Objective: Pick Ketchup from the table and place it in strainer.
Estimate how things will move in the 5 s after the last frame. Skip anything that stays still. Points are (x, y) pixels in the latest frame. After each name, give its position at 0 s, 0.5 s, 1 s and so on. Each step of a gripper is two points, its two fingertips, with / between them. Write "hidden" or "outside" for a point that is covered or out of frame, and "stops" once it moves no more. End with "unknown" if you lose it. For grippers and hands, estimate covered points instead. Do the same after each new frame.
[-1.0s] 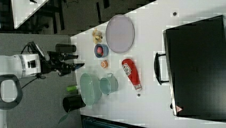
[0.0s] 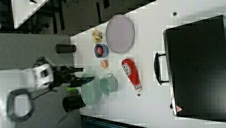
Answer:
red ketchup bottle: (131, 73) (131, 73) (131, 73) (130, 73) (127, 72) (124, 71) (116, 73) (99, 78) (82, 84) (77, 87) (83, 88)
black two-finger gripper: (94, 78)/(84, 69) (117, 76)/(113, 75) (123, 70)/(119, 69) (126, 67)/(122, 66) (128, 69)/(123, 68) (129, 71)/(123, 70) (124, 75)/(117, 73) (107, 80)/(101, 79) (90, 85)/(85, 85) (84, 89)/(79, 88) (89, 90)/(84, 90)

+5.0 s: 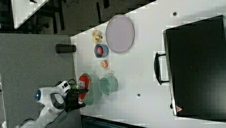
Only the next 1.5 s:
red ketchup bottle: (83, 88) (87, 87) (90, 87) (90, 87)
black two-finger gripper: (89, 91)/(84, 90) (90, 90)/(83, 88) (84, 87)/(76, 84) (69, 82)/(61, 76)

